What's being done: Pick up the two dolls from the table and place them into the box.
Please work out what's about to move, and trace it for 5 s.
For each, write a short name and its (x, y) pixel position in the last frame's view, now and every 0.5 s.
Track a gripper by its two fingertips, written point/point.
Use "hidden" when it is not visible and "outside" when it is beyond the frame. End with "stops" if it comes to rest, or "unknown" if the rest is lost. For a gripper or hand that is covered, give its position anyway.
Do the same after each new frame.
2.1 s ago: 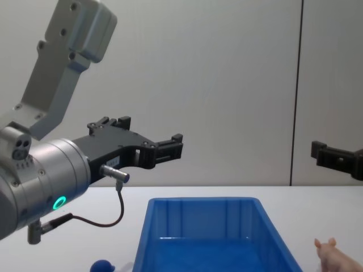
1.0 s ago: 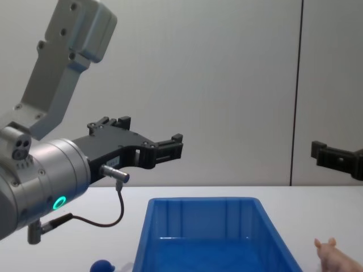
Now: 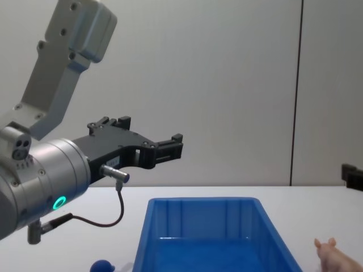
brown toy animal: hidden hidden hidden hidden hidden (361, 204) (298, 226) (236, 248) (186, 265) (184, 264) (183, 264)
robot's right gripper: (343, 173)/outside outside outside outside outside outside (322, 182)/(336, 179) (256, 176)/(271, 172) (215, 186)/(251, 176) (236, 194)/(280, 183) (282, 206)/(331, 197)

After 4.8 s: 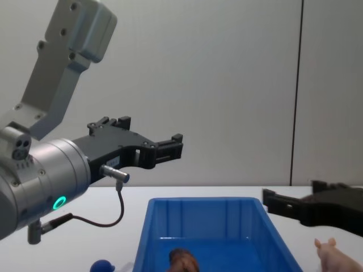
pink toy pig: (339, 261) (339, 261) (338, 260) (336, 255) (321, 225) (276, 216) (235, 238) (223, 269) stops
robot's left gripper: (127, 125)/(175, 143) (127, 125)/(175, 143) (127, 125)/(175, 143) (127, 125)/(175, 143) (127, 125)/(175, 143) (127, 125)/(175, 143) (127, 125)/(175, 143) (127, 125)/(175, 143) (127, 125)/(175, 143) (126, 127)/(174, 145) (107, 144)/(155, 161)
robot's right gripper: (264, 198)/(310, 188) (303, 223)/(354, 214) (330, 259)/outside outside (325, 245)/(344, 241) (285, 194)/(303, 189) (223, 178)/(252, 169) (220, 179)/(264, 167) (266, 178)/(314, 168) (294, 178)/(344, 170) (302, 179)/(353, 171)

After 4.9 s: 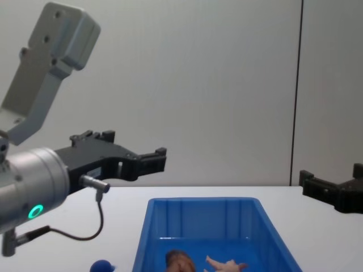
blue toy figure: (102, 269) (102, 269) (102, 269) (102, 269) (103, 269) (106, 266) (106, 244) (106, 222) (113, 194) (159, 158) (215, 201)
robot's left gripper: (111, 140)/(159, 157) (94, 166)/(141, 183) (87, 198)/(133, 216) (81, 229)/(125, 248) (86, 250)/(127, 269) (101, 264)/outside (109, 266)/(119, 271) (101, 237)/(108, 241) (109, 180)/(113, 182) (151, 138)/(157, 141) (195, 113)/(219, 124)

